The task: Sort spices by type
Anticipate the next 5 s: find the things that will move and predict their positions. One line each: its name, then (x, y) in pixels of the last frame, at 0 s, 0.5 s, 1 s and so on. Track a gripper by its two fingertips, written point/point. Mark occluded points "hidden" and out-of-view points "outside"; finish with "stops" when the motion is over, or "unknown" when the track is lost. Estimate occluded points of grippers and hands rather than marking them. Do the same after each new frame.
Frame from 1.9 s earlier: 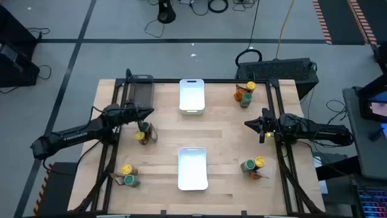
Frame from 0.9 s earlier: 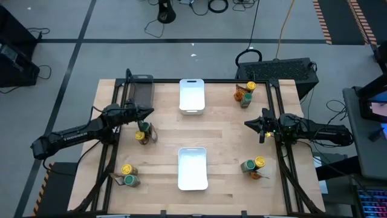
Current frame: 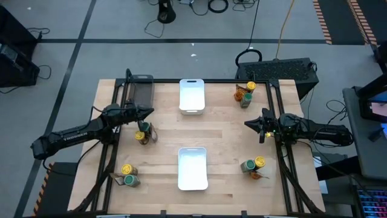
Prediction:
robot's left gripper: (155, 110)/(155, 110) (155, 110)/(155, 110) (154, 108)/(154, 108) (154, 109)/(155, 109) (155, 115)/(155, 116) stops
robot's right gripper: (244, 123)/(244, 123) (246, 115)/(246, 115) (242, 112)/(242, 112) (233, 109)/(233, 109) (225, 109)/(226, 105) (239, 103)/(246, 97) (247, 94)/(258, 89) (244, 96)/(253, 91) (245, 99)/(254, 95) (242, 99)/(252, 95) (246, 101)/(253, 97)

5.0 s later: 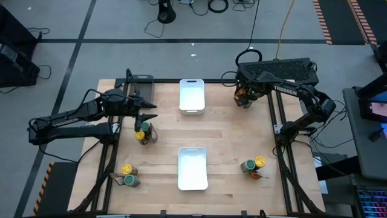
green-capped spice jar: (247, 101) (248, 102) (229, 99) (204, 94) (197, 86) (196, 86) (197, 86) (198, 87) stops
robot's left gripper: (157, 107)/(158, 115) (157, 107)/(157, 115) (156, 107)/(157, 116) (147, 98)/(149, 107) stops
robot's right gripper: (246, 101)/(253, 97) (246, 102)/(252, 99) (229, 96)/(234, 93) (203, 92)/(208, 88) (196, 86)/(200, 81) (196, 85)/(199, 80) (197, 86)/(198, 80) (198, 87)/(198, 81) (198, 89)/(199, 83) stops

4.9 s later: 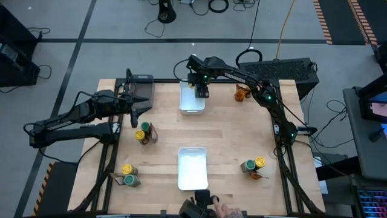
robot's left gripper: (150, 99)/(152, 108) (150, 99)/(152, 108) (150, 99)/(152, 107) (149, 101)/(152, 108) (136, 102)/(141, 107) (131, 108)/(136, 113) (131, 110)/(136, 116) (141, 118)/(144, 124) (145, 120)/(146, 128) (146, 122)/(146, 130) (146, 121)/(146, 132)
robot's right gripper: (200, 90)/(200, 82) (201, 89)/(201, 82) (199, 86)/(200, 78) (188, 102)/(186, 94) (153, 111)/(151, 101) (143, 119)/(143, 109) (145, 125)/(144, 116) (159, 112)/(158, 103) (171, 99)/(169, 91) (173, 97)/(172, 88) (173, 97)/(172, 89)

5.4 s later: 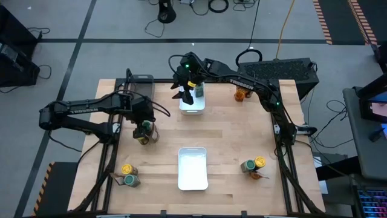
green-capped spice jar: (148, 128) (148, 129) (147, 128) (147, 124) (147, 121) (167, 121) (186, 121) (189, 125) stops
robot's left gripper: (148, 119)/(148, 130) (147, 120)/(147, 131) (148, 121)/(148, 132) (148, 123)/(148, 131) (148, 115)/(148, 123) (167, 102)/(167, 111) (187, 116)/(185, 123) (192, 120)/(189, 129) (191, 114)/(188, 125) (170, 106)/(170, 118) (170, 109)/(170, 122)
robot's right gripper: (173, 97)/(172, 89) (173, 97)/(172, 89) (173, 97)/(172, 88) (174, 95)/(174, 87) (183, 86)/(183, 77) (206, 78)/(207, 70) (214, 94)/(215, 87) (216, 105)/(217, 98) (211, 105)/(213, 98) (198, 119)/(198, 110) (190, 124)/(189, 115)

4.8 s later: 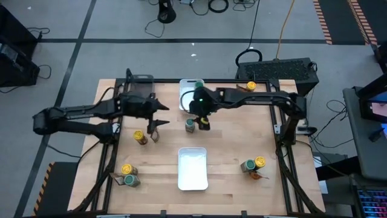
green-capped spice jar: (190, 125) (190, 125) (190, 125) (190, 125) (189, 125) (185, 109) (185, 88) (188, 88) (190, 87) stops
robot's right gripper: (192, 121)/(191, 112) (188, 125)/(187, 116) (191, 128)/(189, 117) (190, 128)/(188, 118) (189, 126)/(188, 119) (183, 109)/(181, 102) (186, 88)/(186, 81) (187, 89)/(186, 82) (192, 88)/(189, 82) stops

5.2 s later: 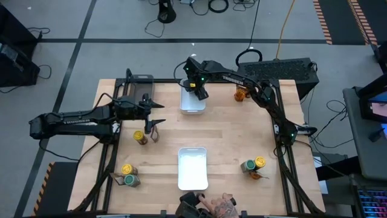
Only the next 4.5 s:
robot's left gripper: (165, 107)/(166, 120) (165, 107)/(166, 120) (165, 107)/(166, 120) (165, 107)/(166, 120) (166, 113)/(166, 126) (167, 116)/(166, 130) (168, 118)/(166, 132) (170, 120)/(169, 134) stops
robot's right gripper: (194, 92)/(190, 84) (193, 90)/(190, 82) (192, 87)/(189, 78) (202, 110)/(201, 103) (206, 143)/(205, 136) (220, 149)/(220, 141) (238, 162)/(241, 154) (241, 166)/(244, 152) (243, 170)/(246, 156) (246, 168)/(249, 155)

